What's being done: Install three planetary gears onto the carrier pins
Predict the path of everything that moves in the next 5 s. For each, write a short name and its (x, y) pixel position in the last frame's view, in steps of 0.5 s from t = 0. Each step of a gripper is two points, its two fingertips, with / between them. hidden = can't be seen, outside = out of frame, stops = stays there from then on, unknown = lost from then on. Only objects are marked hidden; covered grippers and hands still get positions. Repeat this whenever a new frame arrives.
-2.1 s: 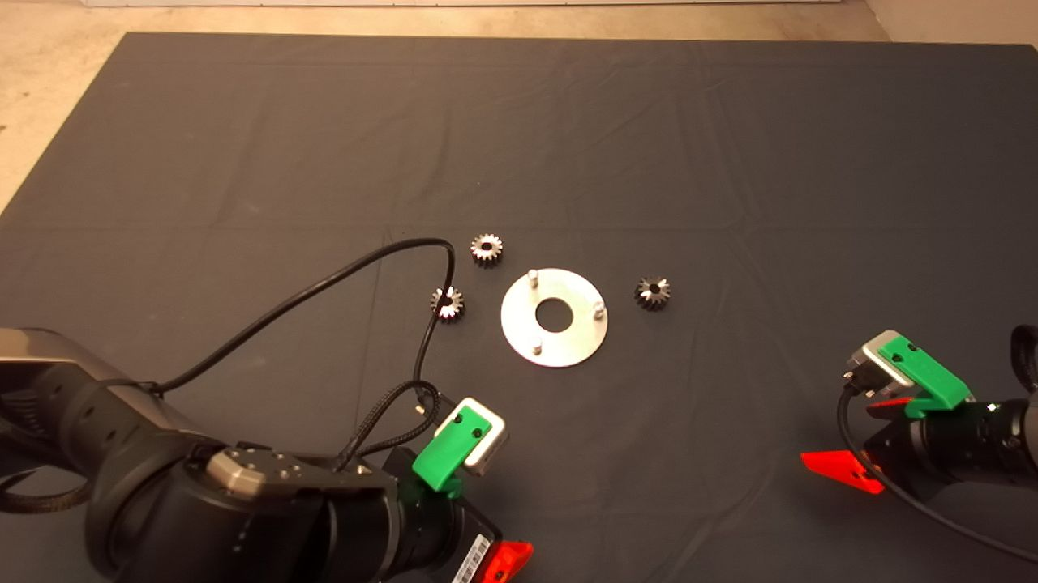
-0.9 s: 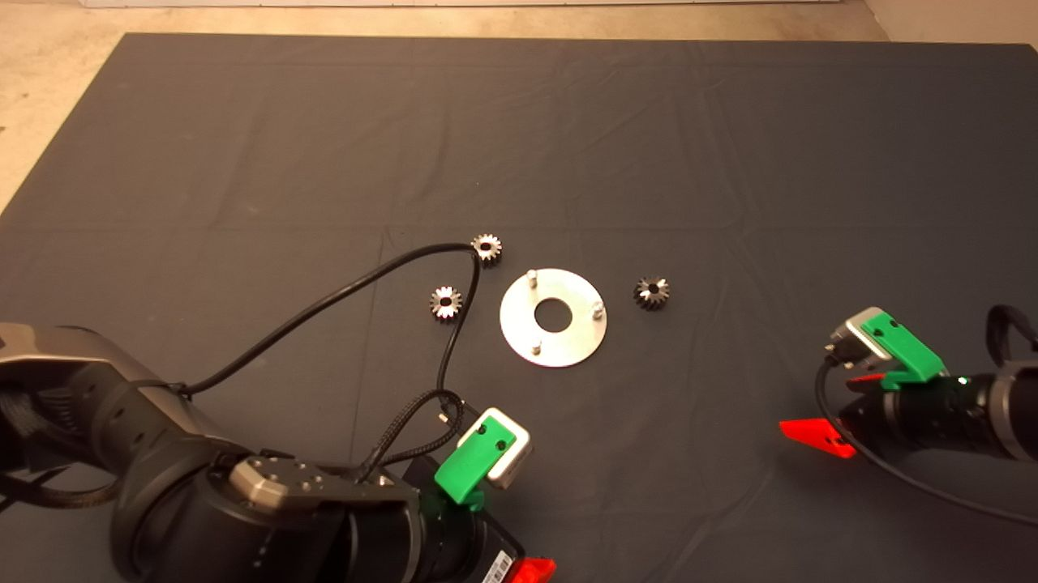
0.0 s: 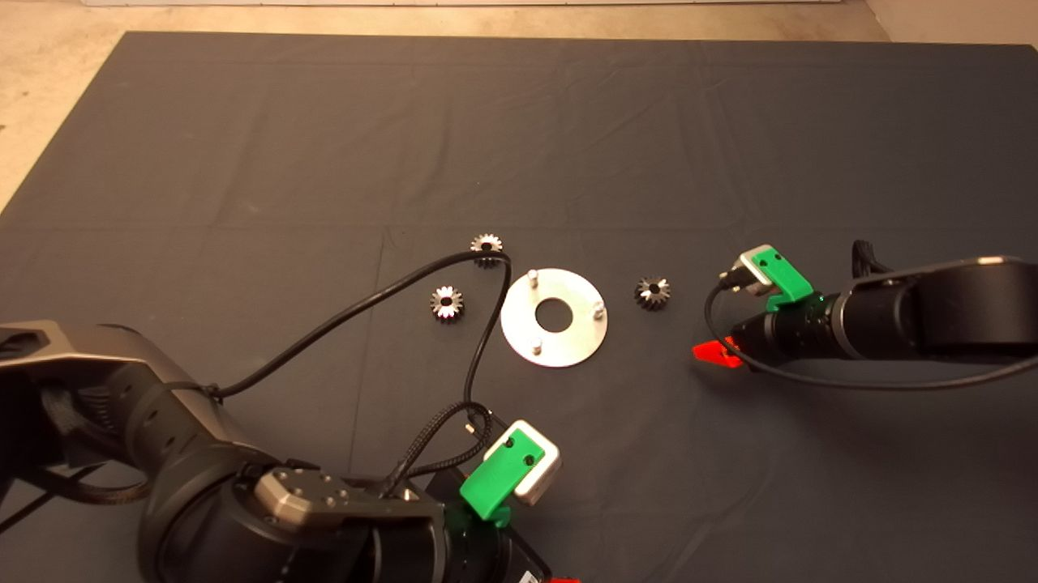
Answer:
robot's right gripper: (699, 345)/(755, 322) (688, 324)/(744, 301) (666, 315)/(722, 293) (643, 307)/(697, 286) (629, 306)/(683, 286) (632, 310)/(682, 292) (634, 308)/(678, 292) (630, 306)/(668, 293) (635, 303)/(667, 292) stops

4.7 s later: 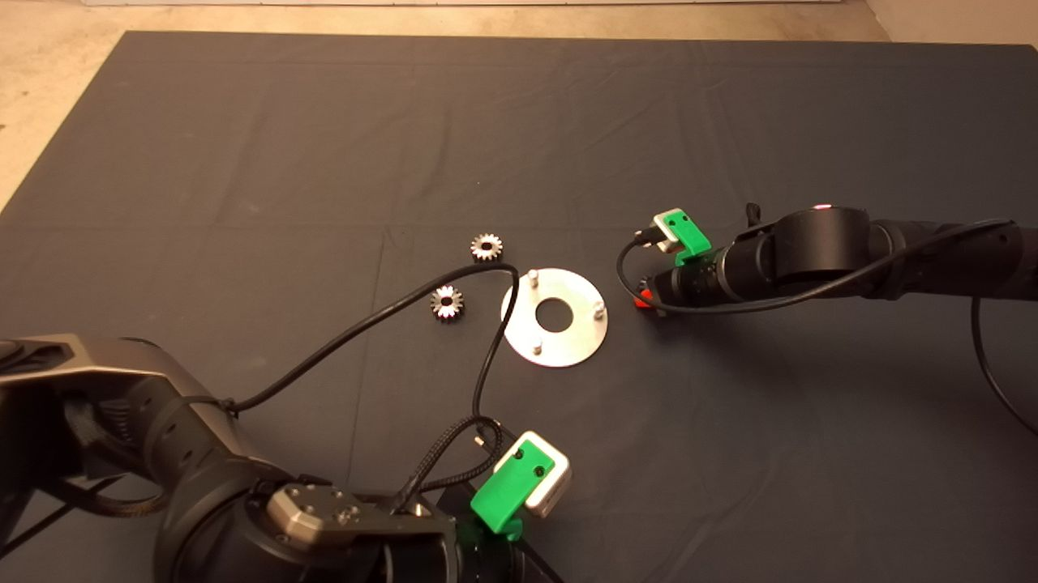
small steel gear: (652, 293) (652, 293) (650, 290) (646, 284) (642, 278) (637, 276) (631, 284) (621, 293) (609, 295) (603, 297) (603, 301)
robot's left gripper: (504, 524)/outside (504, 525)/outside (507, 526)/outside (509, 526)/outside (510, 513)/outside (513, 513)/outside (512, 508)/(595, 581) stops
robot's right gripper: (640, 299)/(663, 291) (641, 298)/(662, 291) (638, 298)/(658, 291) (639, 264)/(659, 257) (642, 269)/(661, 260) (632, 288)/(652, 277) (630, 290)/(648, 280) (614, 304)/(632, 294) (605, 304)/(623, 294) (595, 309)/(613, 298) (595, 314)/(614, 304)

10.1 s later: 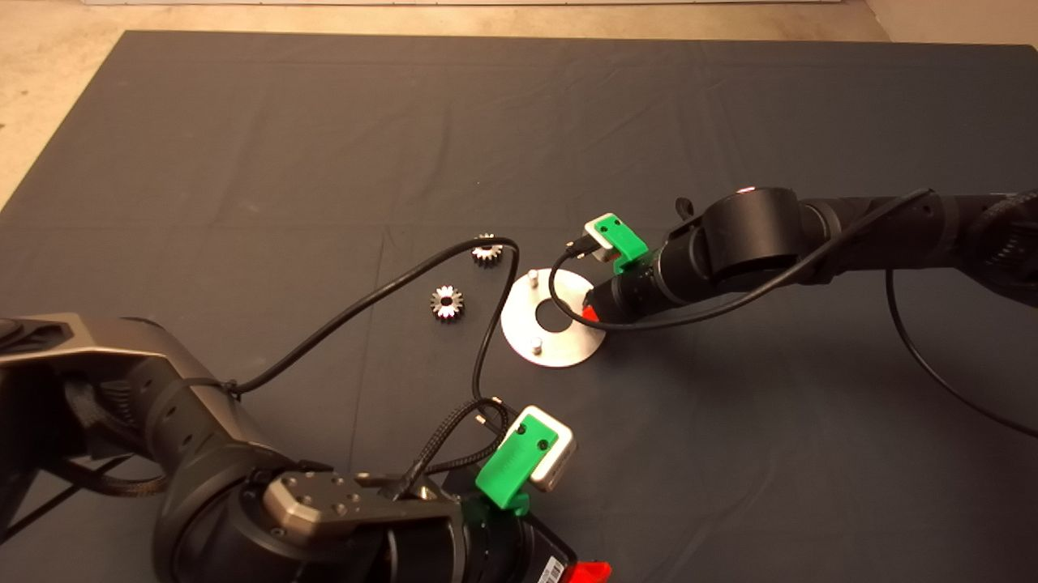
robot's left gripper: (513, 501)/(595, 571) (513, 501)/(595, 571) (513, 501)/(595, 571) (512, 501)/(595, 571) (511, 500)/(594, 570) (507, 498)/(589, 566) (504, 497)/(586, 564) (479, 480)/(556, 544) (471, 471)/(546, 536) (460, 386)/(520, 446) (416, 352)/(468, 409)
robot's right gripper: (588, 314)/(607, 304) (588, 314)/(608, 304) (587, 315)/(609, 303) (584, 317)/(614, 301) (583, 323)/(618, 304) (610, 339)/(647, 308) (689, 366)/(729, 331) (708, 448)/(746, 415) (705, 443)/(744, 412) stops

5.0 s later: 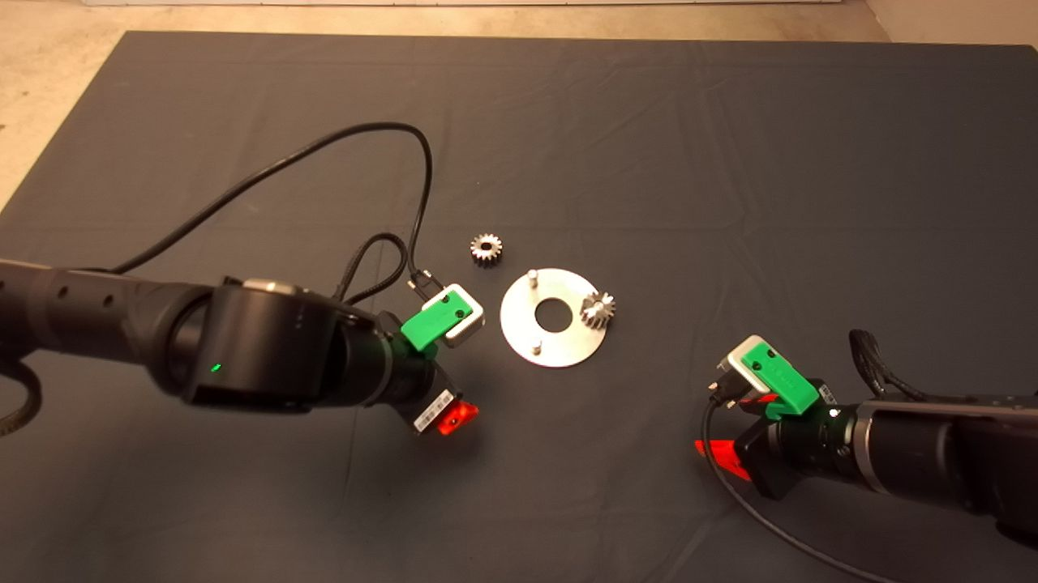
robot's left gripper: (416, 352)/(468, 409) (425, 329)/(470, 379) (414, 303)/(457, 351) (425, 293)/(466, 337) (429, 292)/(469, 335) (433, 289)/(470, 328) (437, 291)/(469, 324) (438, 292)/(466, 322) stops

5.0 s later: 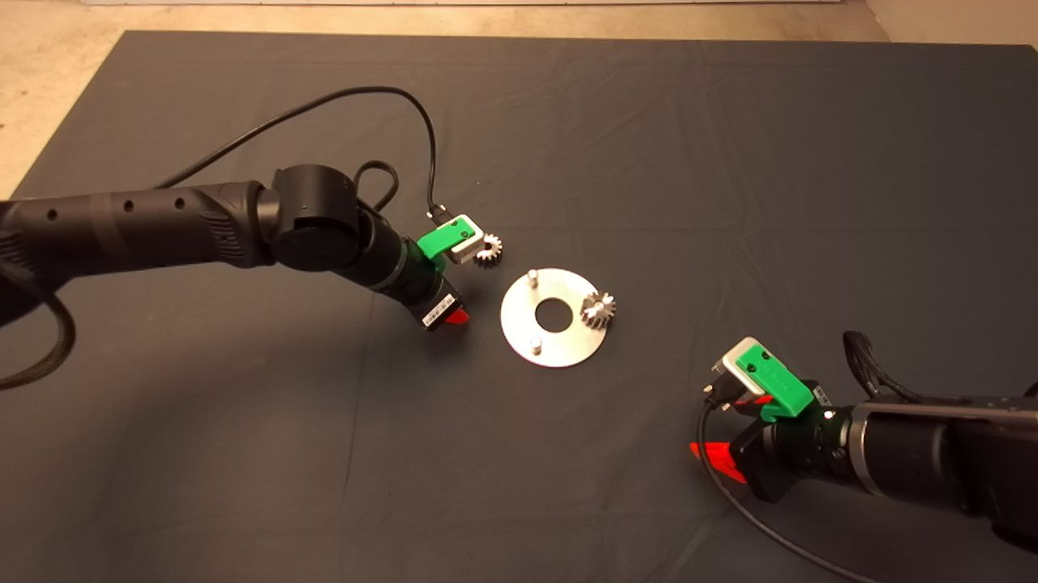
small steel gear: (448, 303) (449, 303) (449, 304) (450, 305) (451, 310) (450, 325) (465, 325) (492, 328) (508, 330) hidden hidden
robot's left gripper: (442, 295)/(461, 316) (441, 302)/(458, 321) (443, 303)/(458, 320) (443, 304)/(457, 318) (447, 312)/(458, 325) (443, 331)/(453, 345) (455, 321)/(465, 336) (492, 322)/(502, 338) (501, 332)/(512, 348) (513, 331)/(523, 347) (529, 335)/(540, 351)

